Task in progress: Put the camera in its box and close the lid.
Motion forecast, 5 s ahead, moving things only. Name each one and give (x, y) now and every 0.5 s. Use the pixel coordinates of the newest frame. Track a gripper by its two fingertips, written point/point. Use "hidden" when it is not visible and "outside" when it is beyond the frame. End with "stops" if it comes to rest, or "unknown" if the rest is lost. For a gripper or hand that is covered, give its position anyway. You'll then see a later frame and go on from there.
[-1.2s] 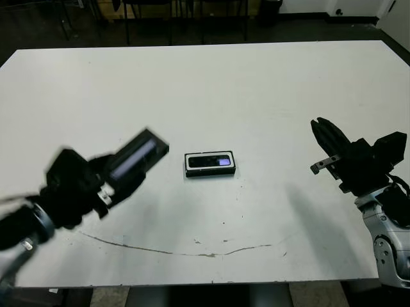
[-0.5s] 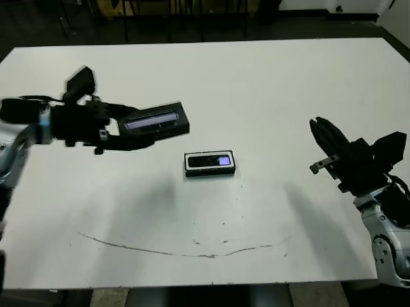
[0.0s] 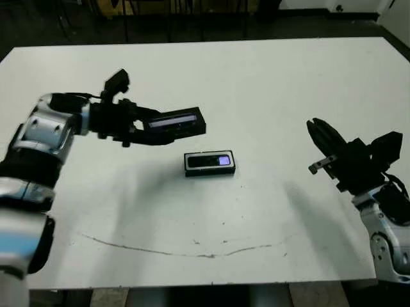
black box lid: (173, 125) (183, 140) (188, 148) (193, 151) (197, 154) (197, 156) (196, 158) (195, 160) (203, 160) (210, 160) (215, 161)
left gripper: (165, 115)/(175, 139) (175, 132)/(182, 153) (180, 140)/(187, 161) (185, 142)/(191, 165) (189, 145)/(195, 169) (189, 148)/(195, 172) (188, 151)/(194, 175) (188, 153)/(194, 178) (195, 153)/(200, 177) (202, 152)/(206, 177) (207, 152)/(211, 177)

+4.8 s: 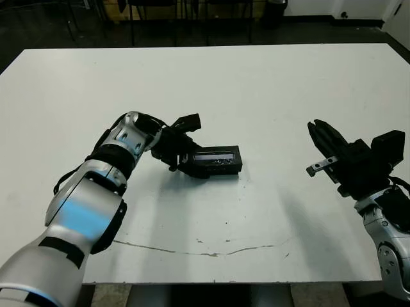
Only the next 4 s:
left gripper: (206, 152)/(210, 177) (205, 152)/(208, 178) (190, 149)/(193, 186) (134, 149)/(141, 188) (155, 101)/(176, 120) (193, 125)/(208, 131) (213, 152)/(221, 151) (187, 139)/(194, 139) (129, 110)/(135, 109)
right gripper: (309, 122)/(315, 120) (307, 132)/(313, 130) (308, 125)/(315, 123) (306, 132)/(312, 130) (304, 133)/(310, 131) (302, 133)/(308, 130) stops

